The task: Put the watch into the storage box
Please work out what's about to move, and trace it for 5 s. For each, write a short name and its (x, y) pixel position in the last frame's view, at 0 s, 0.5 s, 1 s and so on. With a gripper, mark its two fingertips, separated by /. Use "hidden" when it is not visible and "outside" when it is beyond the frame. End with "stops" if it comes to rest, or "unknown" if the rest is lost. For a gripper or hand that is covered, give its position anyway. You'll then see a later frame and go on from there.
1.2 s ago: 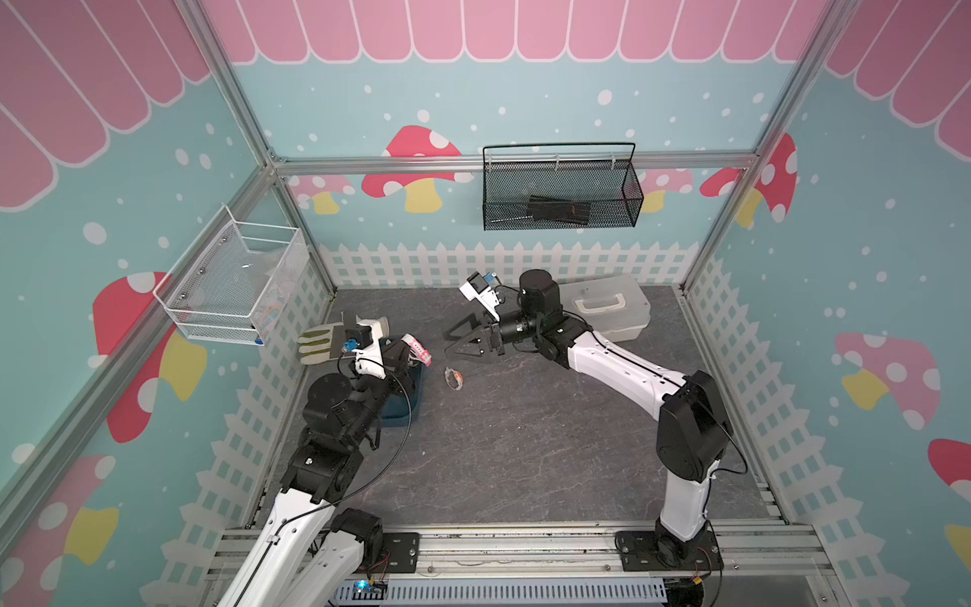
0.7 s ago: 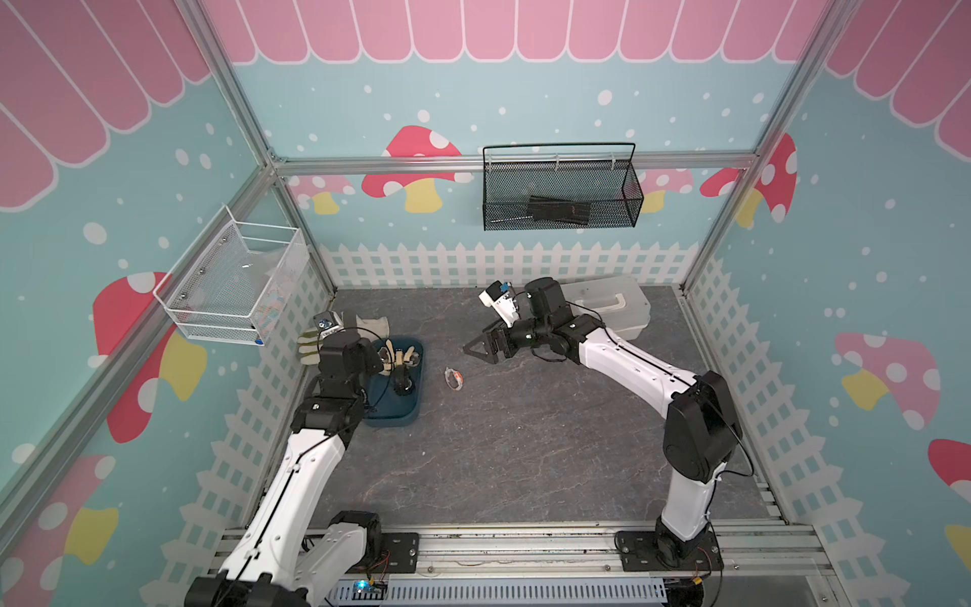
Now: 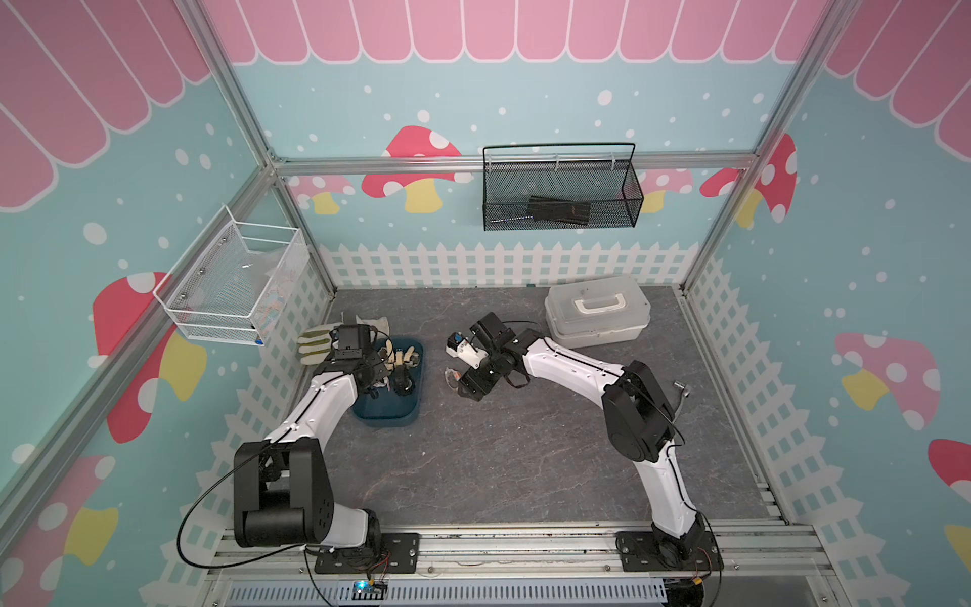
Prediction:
orange and white watch: (454, 378) (454, 378) hidden hidden (452, 379) (461, 338) (443, 351) (440, 351) (433, 349) (423, 345) (407, 345)
robot's left gripper: (366, 373)/(367, 373) (365, 379)/(377, 372) (361, 353)/(375, 344) (366, 350)/(379, 342) (374, 343)/(387, 336) (404, 332)/(419, 335) (422, 333)/(436, 340) (433, 336)/(447, 345) (432, 339)/(446, 347) (426, 340)/(441, 347) (437, 344)/(438, 345)
robot's right gripper: (460, 393)/(476, 373) (446, 385)/(459, 365) (442, 390)/(449, 379) (454, 389)/(457, 383) (453, 388)/(454, 386) (464, 338)/(464, 337) (456, 335)/(455, 335) (447, 345)/(446, 345) (443, 355)/(442, 355) stops

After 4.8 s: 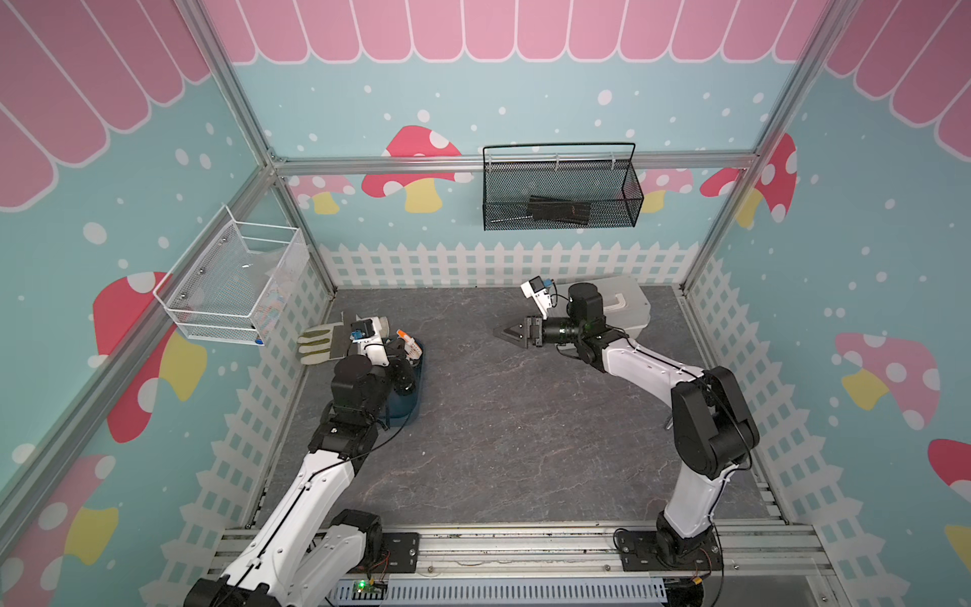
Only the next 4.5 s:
orange and white watch: (410, 344) (404, 346) hidden (385, 384) (385, 384) (385, 385) (385, 385) hidden hidden hidden
robot's left gripper: (438, 344)/(439, 344) (434, 344)/(435, 344) (421, 340)/(422, 340) (396, 339)/(397, 339) (380, 353)/(380, 352) (365, 357)/(383, 348) (356, 351)/(376, 343) (362, 353)/(381, 348) (369, 362)/(388, 358) (370, 362)/(406, 357)
robot's right gripper: (442, 358)/(441, 358) (443, 361)/(439, 361) (474, 334)/(470, 334) (501, 349)/(518, 341) (518, 375)/(539, 362) (523, 380)/(546, 365) (572, 341)/(606, 328) (610, 376)/(647, 367) stops

